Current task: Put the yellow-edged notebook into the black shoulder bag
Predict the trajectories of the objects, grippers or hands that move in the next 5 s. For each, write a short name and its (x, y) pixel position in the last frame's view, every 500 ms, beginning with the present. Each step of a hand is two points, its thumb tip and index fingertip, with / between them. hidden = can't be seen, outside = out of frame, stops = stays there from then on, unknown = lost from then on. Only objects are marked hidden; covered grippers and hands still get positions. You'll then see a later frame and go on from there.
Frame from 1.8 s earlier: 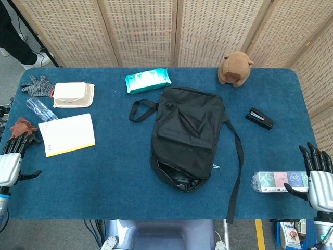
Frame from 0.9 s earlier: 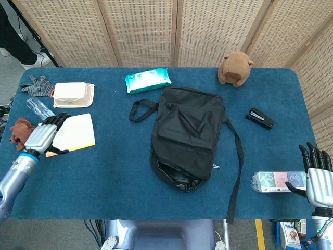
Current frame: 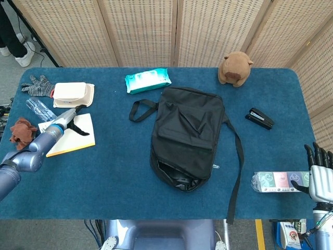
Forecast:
yellow-edged white notebook: (67, 135) (68, 137) (70, 143) (73, 147) (76, 149) (76, 142) (75, 133) (71, 125) (69, 122) (70, 121) (79, 120)
left robot hand: (89, 134)/(86, 106) (88, 134)/(86, 106) (89, 132)/(88, 117) (91, 132)/(91, 126) (95, 133)/(95, 128) (94, 127)/(93, 122) (91, 118)/(89, 113) (87, 111)/(85, 107) (85, 109)/(82, 105) (85, 109)/(82, 106) (93, 116)/(91, 112)
right robot hand: (291, 181)/(305, 145) (290, 181)/(304, 144) (290, 180)/(304, 144) (290, 180)/(305, 144) (290, 180)/(304, 144) (274, 177)/(283, 140) (247, 173)/(250, 135) (221, 178)/(220, 139) (199, 181)/(195, 145) (187, 174)/(180, 142) (190, 156)/(186, 141)

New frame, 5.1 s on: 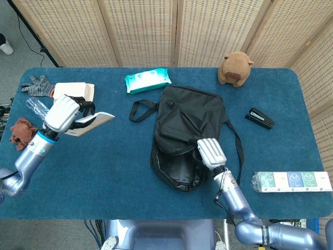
yellow-edged white notebook: (82, 119) (119, 151) (144, 162) (166, 171) (173, 172) (172, 166) (175, 161) (179, 157) (180, 148) (179, 143) (179, 143)
left robot hand: (95, 118)/(93, 114) (125, 156)/(132, 154) (152, 167)/(157, 163) (175, 177)/(180, 173) (188, 179)/(193, 178) (191, 174)/(197, 175) (191, 170)/(198, 174) (193, 166)/(199, 170) (191, 158)/(198, 161) (190, 154)/(197, 156) (188, 157)/(201, 162)
right robot hand: (190, 153)/(188, 142) (197, 143)/(196, 132) (199, 138)/(196, 128) (201, 133)/(197, 123) (202, 131)/(197, 121) (194, 139)/(188, 129) (180, 144)/(173, 135) (177, 143)/(169, 134) (179, 146)/(171, 137) (182, 144)/(175, 135) (186, 138)/(178, 130)

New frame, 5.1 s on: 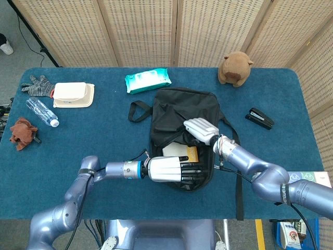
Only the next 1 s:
left robot hand: (188, 158)/(202, 164) (160, 153)/(170, 156) (118, 141)/(129, 128)
right robot hand: (186, 137)/(178, 129) (196, 138)/(190, 130) (191, 151)/(184, 142)

